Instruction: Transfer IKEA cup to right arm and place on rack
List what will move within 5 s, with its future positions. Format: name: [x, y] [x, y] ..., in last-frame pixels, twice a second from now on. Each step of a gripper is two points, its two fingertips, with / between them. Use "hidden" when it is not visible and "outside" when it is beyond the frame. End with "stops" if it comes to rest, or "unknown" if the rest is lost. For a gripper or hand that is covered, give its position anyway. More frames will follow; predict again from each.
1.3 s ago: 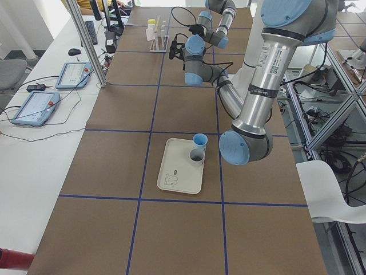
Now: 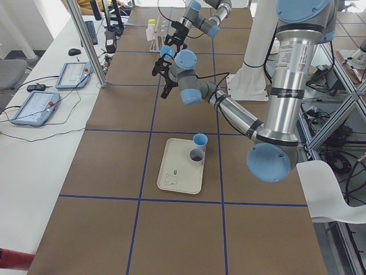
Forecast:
light blue cup: [166, 52] [162, 35] [157, 19] [154, 5] [157, 10] [160, 16] [162, 20] [163, 22] [163, 24] [163, 26] [163, 29]
robot's left gripper: [163, 96]/[170, 82] [152, 120]/[163, 109] [154, 123]/[166, 111] [154, 122]/[166, 110] [154, 122]/[166, 110] stops
robot's right gripper: [174, 58]/[166, 53] [160, 35]/[152, 29] [156, 11]/[148, 6] [158, 1]/outside [163, 9]/[156, 7] [167, 10]/[160, 9] [167, 15]/[161, 14] [168, 17]/[161, 17] [168, 19]/[161, 19] stops

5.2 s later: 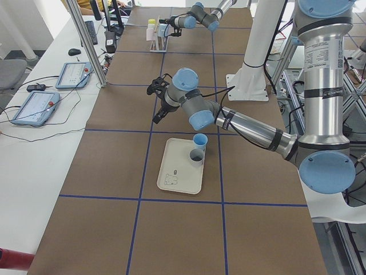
grey cup: [197, 158] [197, 158] [197, 158] [197, 158] [197, 158] [197, 158] [197, 158] [197, 158] [192, 155] [185, 153] [179, 150]
robot's left gripper: [157, 121]/[168, 108] [157, 122]/[169, 109] [162, 130]/[173, 118] [173, 148]/[183, 135] [182, 160]/[191, 147] [191, 162]/[199, 149] [192, 166]/[200, 152] [191, 168]/[199, 155] [190, 165]/[195, 157] [189, 162]/[189, 161] [176, 159]/[176, 158]
robot's right gripper: [169, 21]/[160, 21] [168, 24]/[159, 21] [173, 35]/[165, 26] [178, 43]/[171, 34] [180, 43]/[173, 35] [180, 43]/[173, 35] [180, 43]/[173, 35] [180, 43]/[173, 36] [180, 44]/[173, 36] [181, 45]/[174, 37] [183, 48]/[176, 40]

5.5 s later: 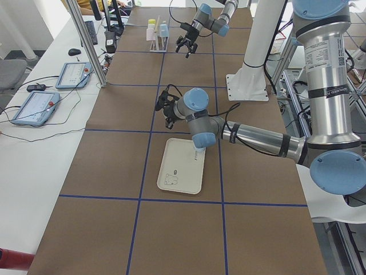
grey cup: [170, 112] [173, 80] hidden hidden hidden hidden hidden hidden hidden hidden hidden
robot's left gripper: [168, 122]/[168, 121] [172, 84]/[172, 83] [180, 63]/[180, 62] [186, 57]/[186, 57] [190, 58]/[190, 58] [192, 60]/[192, 59] [192, 61]/[192, 61] [192, 62]/[192, 61] [192, 62]/[192, 61] [190, 64]/[192, 56] [181, 76]/[184, 61]
robot's right gripper: [186, 57]/[177, 52] [192, 61]/[181, 56] [197, 60]/[184, 57] stops

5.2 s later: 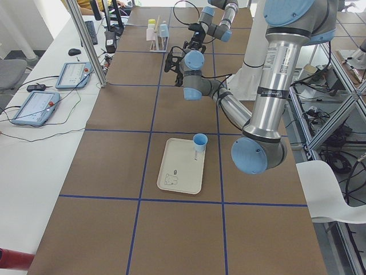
grey cup: hidden hidden hidden [162, 16] [162, 17] [162, 20] [162, 24] [162, 28] [162, 31] [163, 34] [163, 35]
robot's left gripper: [176, 83]/[180, 68] [164, 115]/[173, 101] [160, 137]/[172, 124] [160, 138]/[173, 125] [160, 138]/[172, 124] stops
robot's right gripper: [194, 61]/[185, 59] [182, 53]/[174, 49] [171, 33]/[164, 27] [168, 15]/[160, 10] [167, 13]/[160, 10] [167, 18]/[160, 15] [167, 20]/[160, 18] [168, 23]/[160, 21] [168, 25]/[161, 24] stops

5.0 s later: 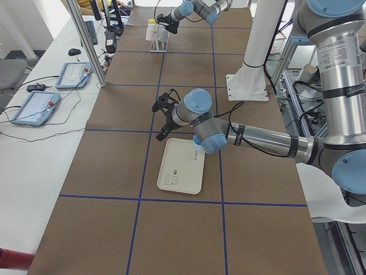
blue cup: [200, 142] [200, 142] [200, 142] [200, 142] [200, 142] [200, 142] [199, 140] [193, 130] [186, 115] [182, 87] [185, 64]
cream tray: [182, 166] [182, 166] [182, 166] [182, 166] [182, 166] [182, 166] [182, 165] [184, 162] stops
robot's left gripper: [159, 136]/[170, 123] [164, 136]/[172, 122] [176, 137]/[182, 123] [187, 145]/[193, 131] [191, 149]/[196, 135] [192, 147]/[196, 139] [193, 144]/[195, 140] [190, 137]/[190, 136] [183, 121]/[183, 120] [177, 85]/[177, 85] [182, 62]/[182, 61]
robot's right gripper: [169, 28]/[158, 23] [175, 32]/[165, 24] [177, 35]/[169, 27] [181, 39]/[172, 33] [181, 40]/[172, 33] [181, 40]/[172, 33] [181, 40]/[172, 33] [179, 42]/[171, 36] [178, 48]/[169, 43] [184, 56]/[173, 52] [189, 59]/[177, 56]

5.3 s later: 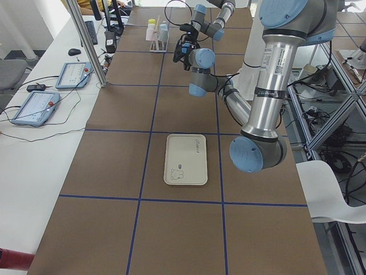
blue cup: [186, 49] [187, 49] [187, 50] [187, 52] [187, 52] [187, 53] [184, 50] [177, 44] [169, 38] hidden hidden
robot's left gripper: [185, 58]/[185, 57] [186, 57]/[186, 57] [186, 59]/[186, 58] [185, 62]/[185, 61] [186, 63]/[186, 63] [186, 63]/[186, 63] [185, 66]/[187, 59] [180, 75]/[183, 60] [171, 95]/[176, 83] [160, 113]/[169, 103] [152, 126]/[165, 117]
robot's right gripper: [190, 60]/[178, 57] [193, 60]/[181, 58] [196, 62]/[183, 60] [196, 62]/[184, 60] [197, 62]/[184, 60] [195, 62]/[185, 60] [193, 61]/[184, 60] [186, 61]/[177, 58] [172, 50]/[165, 45] [174, 21]/[166, 16] [175, 1]/outside

